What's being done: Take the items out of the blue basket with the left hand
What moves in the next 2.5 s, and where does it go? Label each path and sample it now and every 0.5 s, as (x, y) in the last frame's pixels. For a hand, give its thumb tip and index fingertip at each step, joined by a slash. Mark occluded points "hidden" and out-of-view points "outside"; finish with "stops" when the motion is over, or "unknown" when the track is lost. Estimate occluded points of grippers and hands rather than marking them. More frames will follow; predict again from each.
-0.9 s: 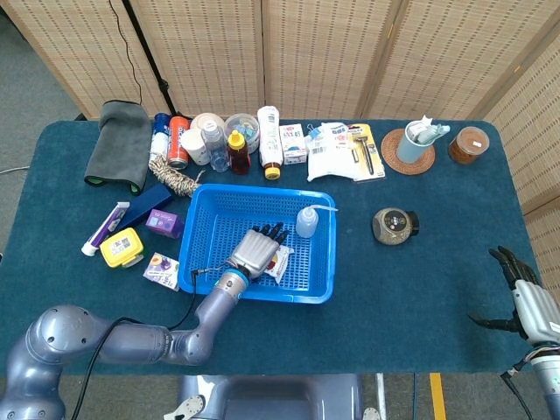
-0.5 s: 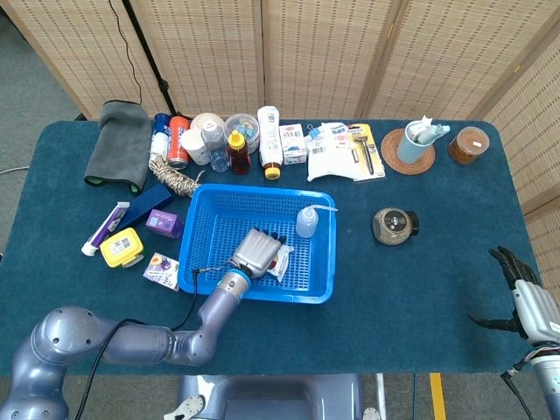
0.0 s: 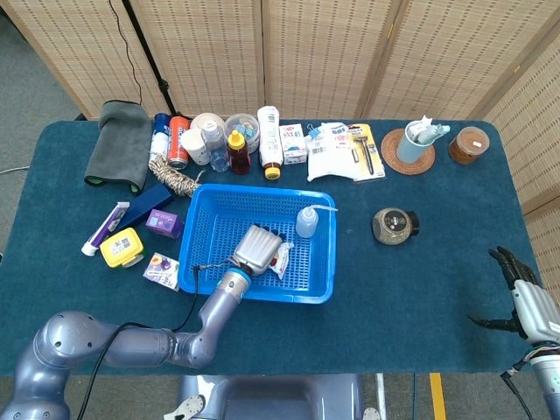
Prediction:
white snack packet with red picture: (274, 257) (267, 239) (219, 237) (166, 250) (139, 274) (136, 291)
left robot hand: (271, 262)/(283, 238) (261, 247)/(274, 218) (213, 249)/(225, 216) (163, 264)/(170, 229) (133, 291)/(139, 247) (123, 310)/(131, 249)
right robot hand: (468, 316)/(489, 250) (466, 317)/(486, 252) (462, 321)/(480, 254) (457, 326)/(473, 258) (451, 332)/(465, 262) (450, 335)/(461, 265)

